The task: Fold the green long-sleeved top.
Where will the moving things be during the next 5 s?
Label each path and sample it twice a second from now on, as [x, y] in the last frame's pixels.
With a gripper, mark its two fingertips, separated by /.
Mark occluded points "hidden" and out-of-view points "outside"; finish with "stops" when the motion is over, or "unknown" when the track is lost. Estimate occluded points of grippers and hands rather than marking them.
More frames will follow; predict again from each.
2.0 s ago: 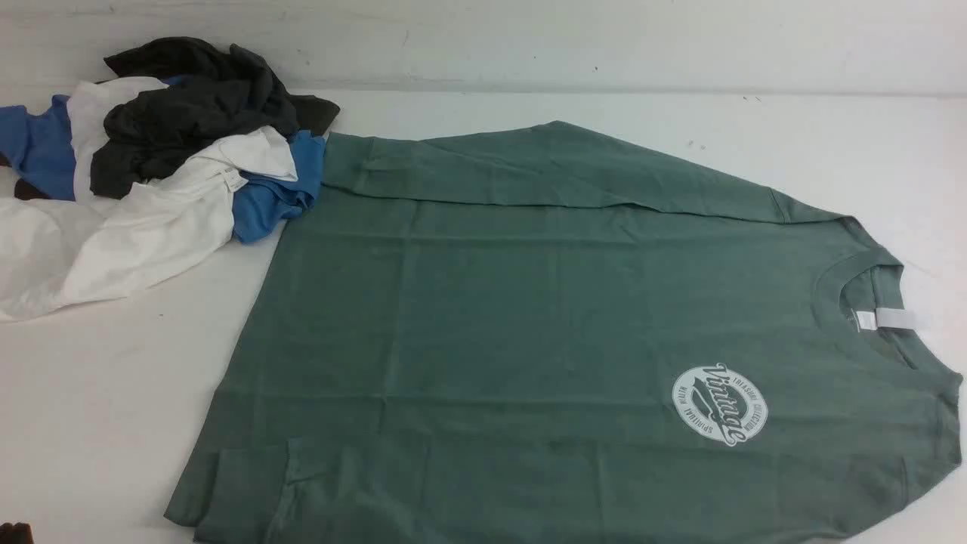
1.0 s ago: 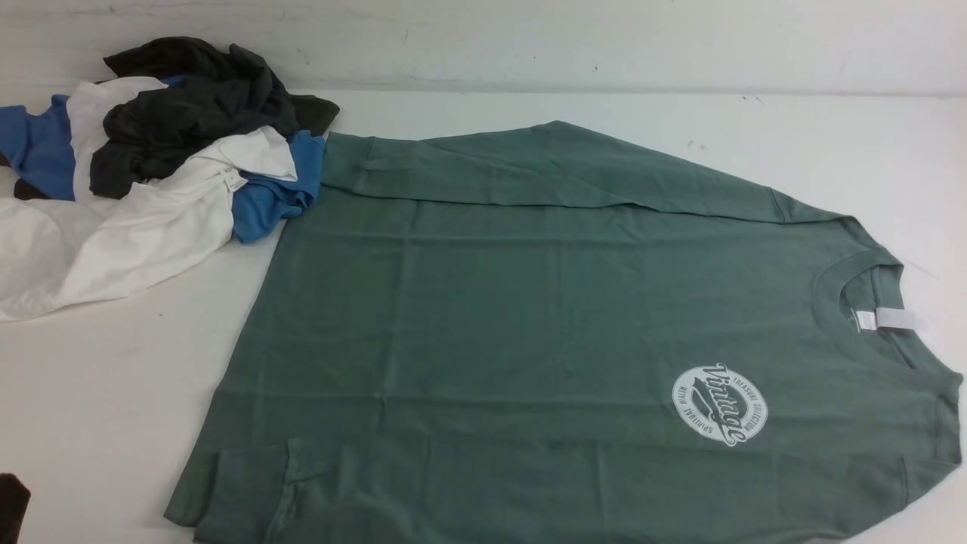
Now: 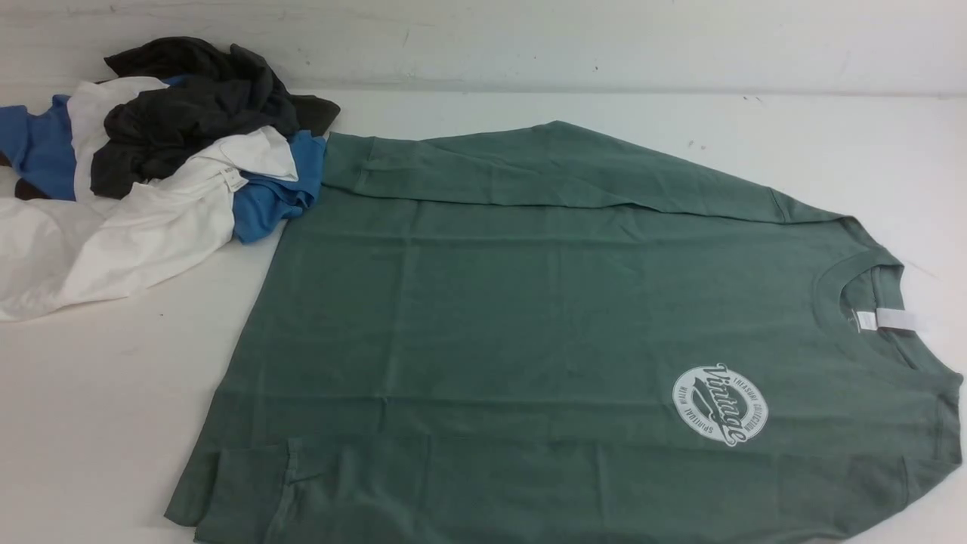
green long-sleeved top: [547, 357] [547, 357] [547, 357] [547, 357] [547, 357] [544, 367] [544, 367] [522, 351] stops
robot's left gripper: outside [120, 512]/[120, 512] [224, 444]/[226, 444] [216, 454]/[258, 463] [241, 462]/[250, 464] [217, 506]/[222, 506] [280, 382]/[285, 383] [286, 136]/[290, 137] [289, 198]/[293, 200] [272, 190]/[295, 202] [282, 252]/[286, 253]
robot's right gripper: outside outside outside outside outside outside [955, 502]/[955, 502] [922, 471]/[922, 471] [922, 488]/[922, 488] [936, 495]/[937, 495] [897, 486]/[897, 486]

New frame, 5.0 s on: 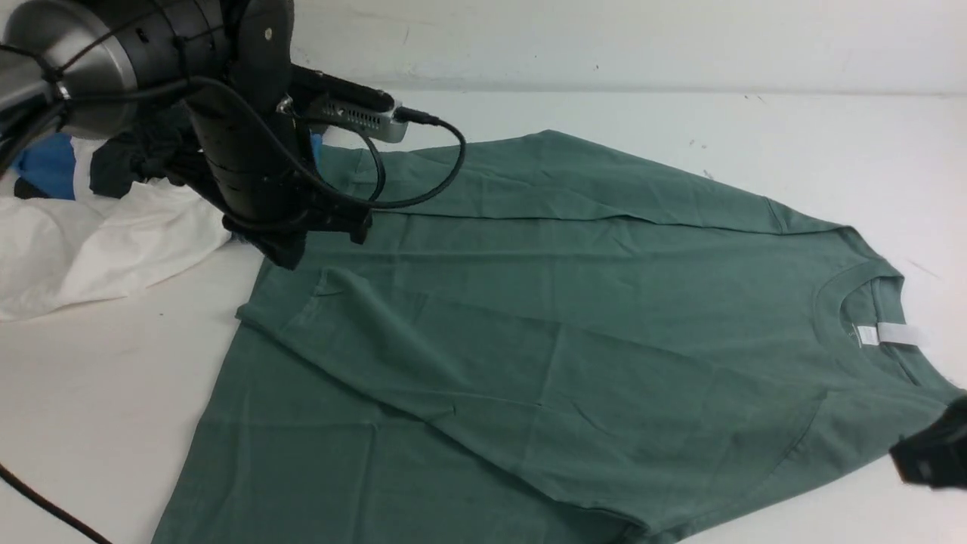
green long-sleeved top: [526, 354] [526, 354] [526, 354] [526, 354] [527, 354] [541, 364] [541, 364] [545, 366] [557, 374] [559, 381] [559, 382]
robot's left gripper: [293, 256]/[295, 256] [512, 488]/[512, 488] [600, 539]/outside [627, 524]/outside [669, 533]/[672, 534] outside outside outside outside outside outside
robot's right gripper: [902, 465]/[903, 465] [932, 383]/[938, 383] [915, 350]/[957, 352] [890, 337]/[932, 341] [872, 323]/[924, 327] [829, 375]/[890, 378] [829, 428]/[884, 429] [888, 448]/[889, 448] outside outside [936, 469]/outside

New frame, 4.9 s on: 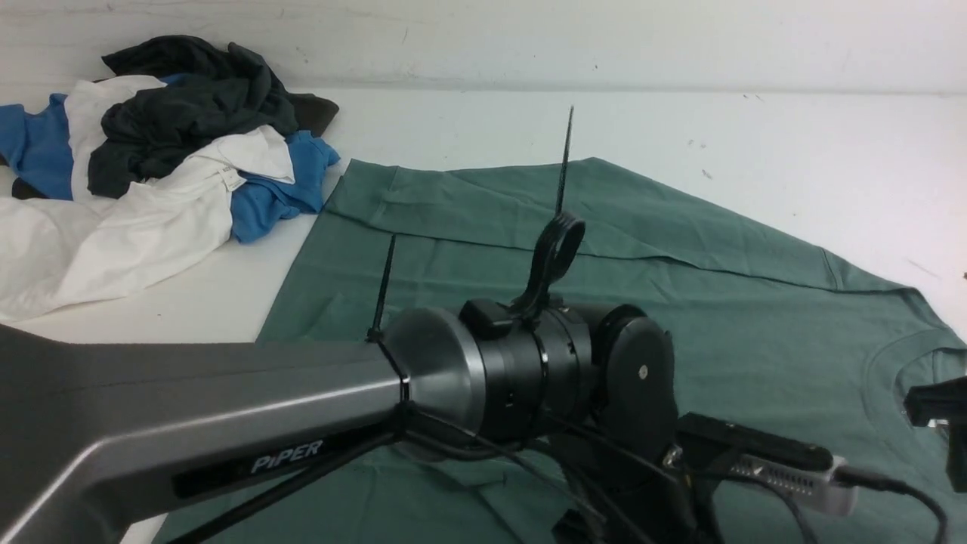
robot's left gripper: outside [501, 409]/[501, 409] [380, 352]/[380, 352] [340, 191]/[340, 191] [345, 216]/[372, 211] [348, 204]/[382, 192] [364, 197]/[364, 197] [352, 154]/[352, 154] [362, 143]/[363, 143] [325, 189]/[326, 189] [316, 283]/[316, 284]
robot's right gripper: [965, 483]/outside [882, 533]/[885, 533] outside outside outside outside outside outside [894, 453]/[895, 453] outside [959, 444]/[960, 444]

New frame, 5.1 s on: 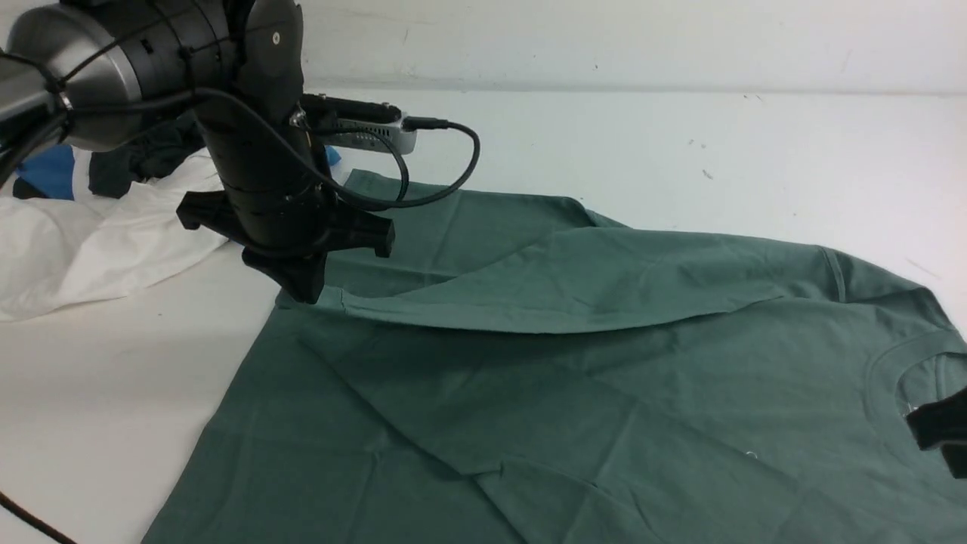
green long-sleeved top: [550, 391] [548, 393] [548, 393] [548, 393] [548, 393] [548, 393] [546, 396] [538, 400] [533, 405] [532, 409] [562, 378]
robot's left gripper: [310, 291]/[310, 292] [290, 367]/[290, 367] [289, 376]/[310, 379] [326, 387]/[330, 388] [132, 523]/[133, 523] [131, 525]/[154, 528] outside outside outside outside [86, 382]/[89, 382]
robot's right gripper: [960, 460]/[961, 460] [942, 475]/[943, 475] [938, 468]/[939, 468] [879, 345]/[880, 345] [885, 454]/[886, 454] [804, 522]/[805, 522] [786, 530]/[786, 530] outside outside outside [793, 504]/[794, 501]

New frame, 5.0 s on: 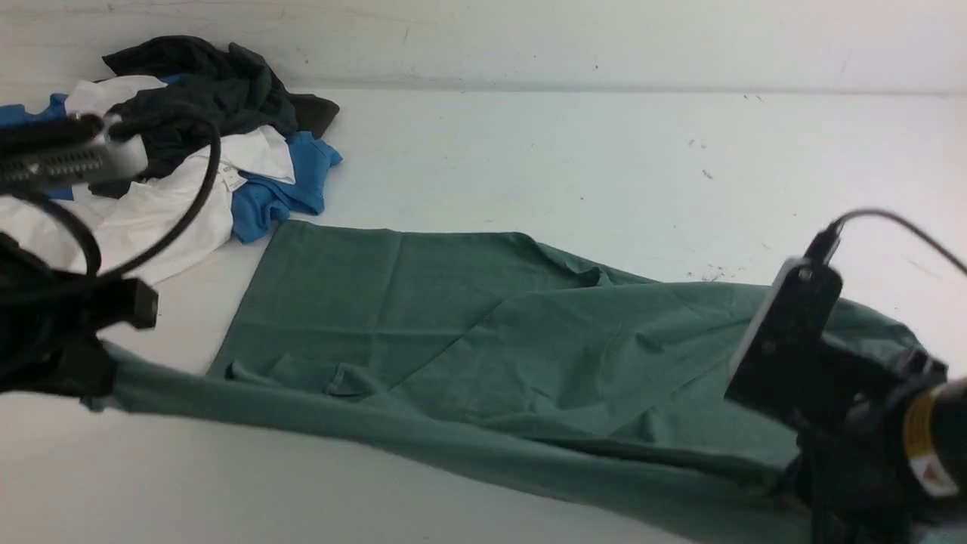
green long-sleeved top: [562, 378] [556, 329] [559, 290] [557, 305] [556, 308] stops
robot's left gripper: [86, 382]/[89, 382] [202, 175]/[204, 175] [251, 162]/[253, 161] [228, 182]/[255, 177] [278, 171]/[281, 171] [325, 277]/[325, 277] [327, 330]/[327, 330] [326, 330]/[326, 330] [328, 325]/[328, 325] [349, 316]/[349, 316] [356, 336]/[356, 336]
robot's right gripper: [793, 504]/[794, 501] [751, 235]/[753, 232] [662, 188]/[663, 186] [623, 202]/[645, 182] [740, 218]/[752, 212] [895, 261]/[918, 263] [839, 302]/[870, 308] [878, 251]/[880, 251] [869, 237]/[905, 239] [927, 367]/outside [883, 397]/[933, 401]

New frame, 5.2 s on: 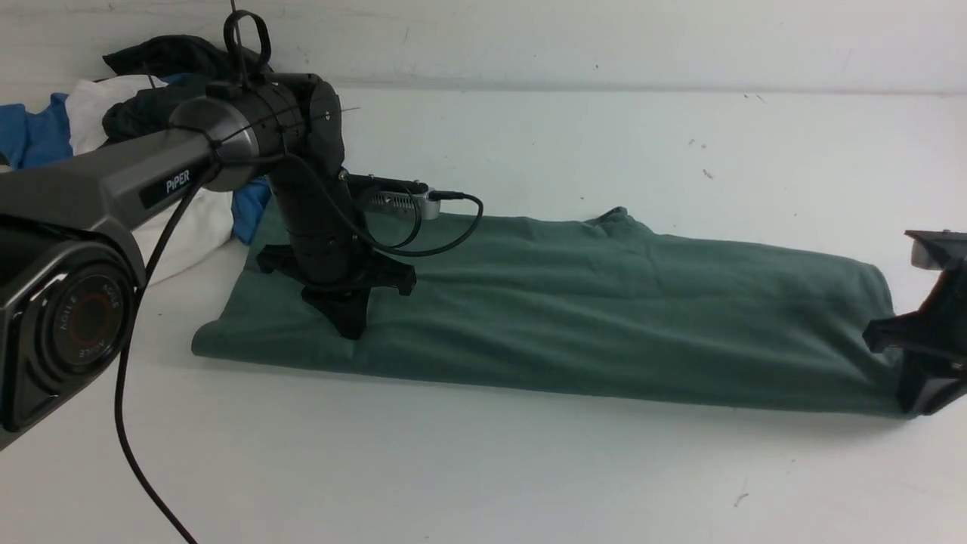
green long-sleeved top: [564, 311] [579, 314] [589, 316] [589, 316] [591, 316] [602, 316] [652, 308] [601, 316] [524, 327] [508, 327] [508, 326]
robot's left gripper: [356, 336]/[356, 336] [367, 336]/[367, 336] [329, 250]/[329, 250] [313, 260]/[313, 260] [312, 261]/[312, 261] [318, 258]/[318, 258] [265, 188]/[265, 188] [284, 170]/[284, 170] [289, 160]/[289, 160] [274, 164]/[274, 164] [307, 217]/[307, 217]
robot's right gripper: [911, 407]/[925, 407] [953, 413]/[964, 413] [963, 336]/outside [912, 301]/outside [880, 357]/[953, 369] [912, 368]/[922, 370] outside [639, 148]/[650, 148] [426, 286]/[437, 287] [352, 260]/[410, 265] [538, 233]/[542, 232]

